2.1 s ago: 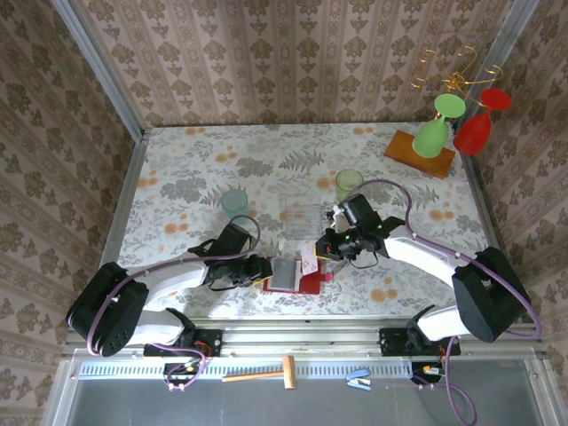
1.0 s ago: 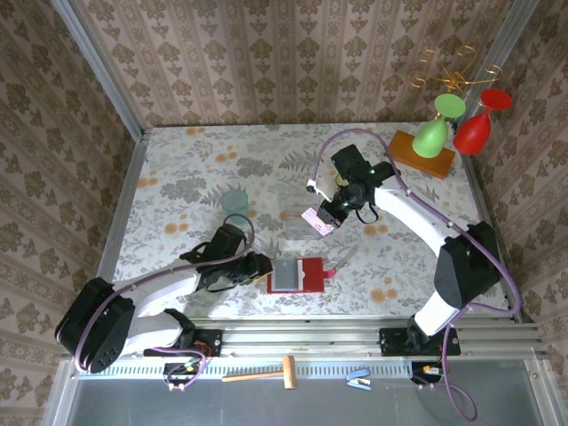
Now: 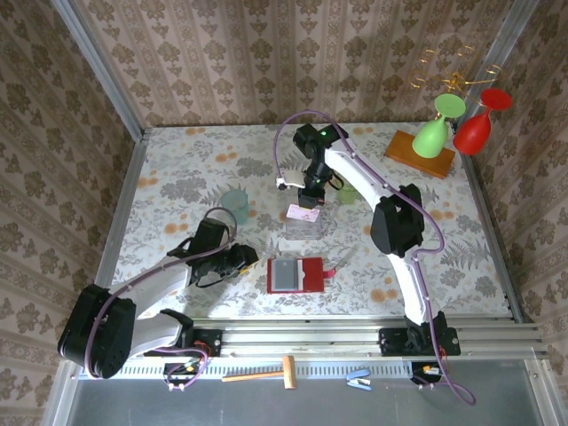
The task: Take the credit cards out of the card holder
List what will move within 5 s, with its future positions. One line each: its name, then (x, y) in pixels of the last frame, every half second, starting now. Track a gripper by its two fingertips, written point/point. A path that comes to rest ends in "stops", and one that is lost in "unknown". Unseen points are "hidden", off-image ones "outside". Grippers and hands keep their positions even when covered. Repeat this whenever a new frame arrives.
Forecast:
pink credit card: (303, 213) (304, 225) (304, 227) (304, 228) (304, 228) (304, 228) (304, 228) (304, 228) hidden hidden hidden
robot's left gripper: (251, 264)/(257, 259) (251, 264)/(257, 259) (251, 264)/(257, 259) (252, 260)/(259, 255) (262, 260)/(267, 256) (269, 266)/(271, 265) (269, 272)/(270, 271) stops
robot's right gripper: (303, 208)/(303, 207) (304, 219)/(304, 218) (303, 225)/(303, 223) (301, 217)/(302, 211) (300, 226)/(305, 221) (298, 239)/(302, 239) (288, 248)/(296, 249) (280, 263)/(289, 265) (279, 271)/(288, 273) (283, 274)/(292, 276) (285, 274)/(295, 276)

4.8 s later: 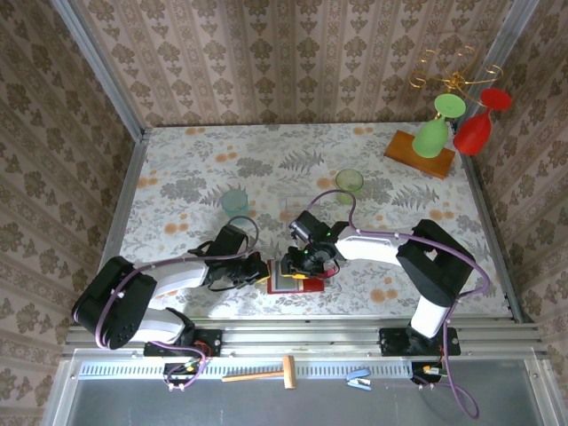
robot's left gripper: (268, 275)/(269, 275) (268, 275)/(269, 275) (268, 275)/(268, 275) (273, 270)/(274, 270) (279, 271)/(279, 270) (283, 268)/(284, 268) (290, 263)/(291, 262) (302, 263)/(303, 262) (306, 265)/(307, 265) (298, 261)/(298, 261) (284, 269)/(284, 268)
robot's right gripper: (284, 274)/(294, 275) (287, 275)/(296, 277) (290, 276)/(299, 277) (291, 275)/(299, 277) (291, 273)/(299, 276) (292, 272)/(299, 276) (303, 261)/(311, 264) (318, 257)/(326, 261) (320, 259)/(328, 263) (317, 261)/(324, 265) (297, 264)/(305, 268)

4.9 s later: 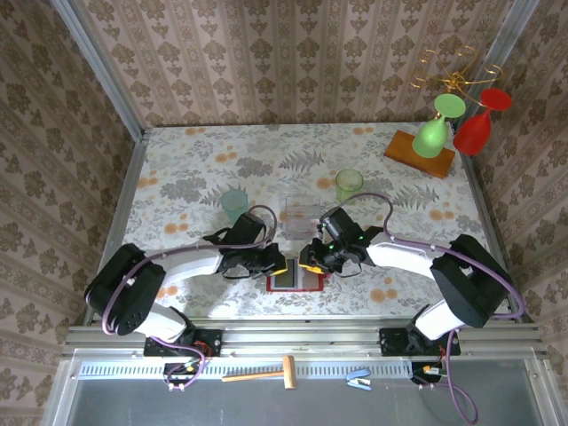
robot's left gripper: (286, 268)/(286, 267) (280, 272)/(281, 272) (279, 275)/(279, 275) (278, 276)/(278, 275) (278, 276)/(279, 275) (278, 276)/(279, 275) (277, 275)/(278, 275) (274, 270)/(276, 270) (272, 276)/(273, 275) stops
robot's right gripper: (300, 263)/(308, 267) (291, 266)/(299, 269) (287, 266)/(293, 269) (286, 268)/(293, 271) (288, 270)/(295, 272) (290, 269)/(297, 271) (291, 268)/(298, 270) (287, 268)/(295, 270) (288, 271)/(296, 273) stops

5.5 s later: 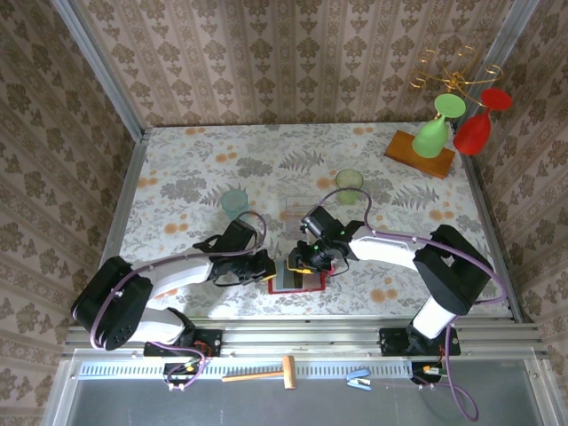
black credit card: (293, 274) (293, 274) (293, 274) (293, 274) (293, 274) (294, 273) (297, 272) (304, 270) (313, 256) (318, 240) (309, 215)
robot's left gripper: (274, 273)/(276, 273) (282, 273)/(283, 273) (283, 275)/(284, 275) (283, 276)/(284, 275) (283, 276)/(284, 276) (283, 276)/(284, 276) (283, 276)/(284, 276) (283, 276)/(284, 276) (283, 271)/(284, 271) (280, 263)/(281, 263) (266, 265)/(267, 264)
robot's right gripper: (291, 267)/(298, 269) (298, 272)/(305, 275) (298, 271)/(304, 274) (297, 272)/(303, 275) (297, 272)/(301, 274) (299, 271)/(302, 272) (304, 267)/(305, 268) (311, 265)/(312, 266) (318, 254)/(318, 253) (323, 238)/(323, 238) (309, 209)/(309, 208)

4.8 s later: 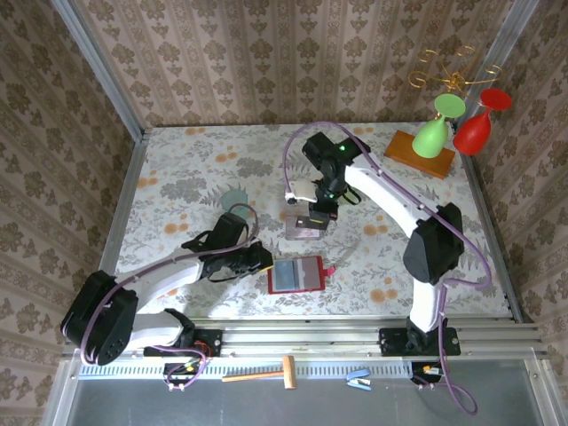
black credit card: (311, 223) (304, 204) (303, 209) (303, 215) stops
robot's left gripper: (272, 264)/(273, 263) (258, 265)/(259, 264) (252, 268)/(254, 267) (252, 268)/(254, 267) (252, 268)/(254, 267) (254, 267)/(256, 266) (260, 263)/(262, 262) (270, 267)/(272, 266) (270, 272)/(271, 272) stops
robot's right gripper: (314, 218)/(314, 217) (306, 199)/(306, 198) (305, 203)/(305, 203) (304, 211)/(304, 210) (303, 213)/(303, 210) (304, 205)/(305, 200) (301, 220)/(305, 216) (298, 232)/(302, 231) (289, 247)/(293, 247) (283, 258)/(289, 258) (282, 268)/(288, 269)

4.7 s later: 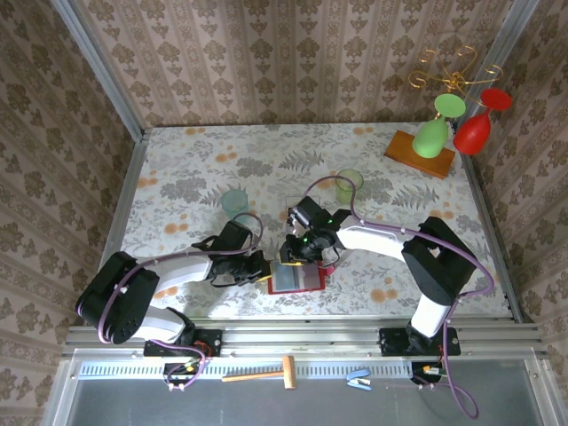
robot's left gripper: (270, 274)/(271, 274) (270, 275)/(271, 274) (270, 275)/(271, 274) (270, 275)/(271, 274) (270, 275)/(271, 274) (270, 275)/(271, 274) (269, 270)/(270, 270) (274, 266)/(280, 263) (281, 271)/(286, 268) (285, 270)/(288, 268) (290, 262)/(295, 259)
robot's right gripper: (282, 262)/(288, 262) (280, 271)/(287, 272) (281, 273)/(289, 275) (283, 274)/(292, 275) (285, 273)/(294, 274) (289, 274)/(297, 275) (292, 274)/(300, 275) (293, 273)/(301, 276) (293, 273)/(300, 275) (292, 269)/(299, 271) (300, 259)/(307, 262)

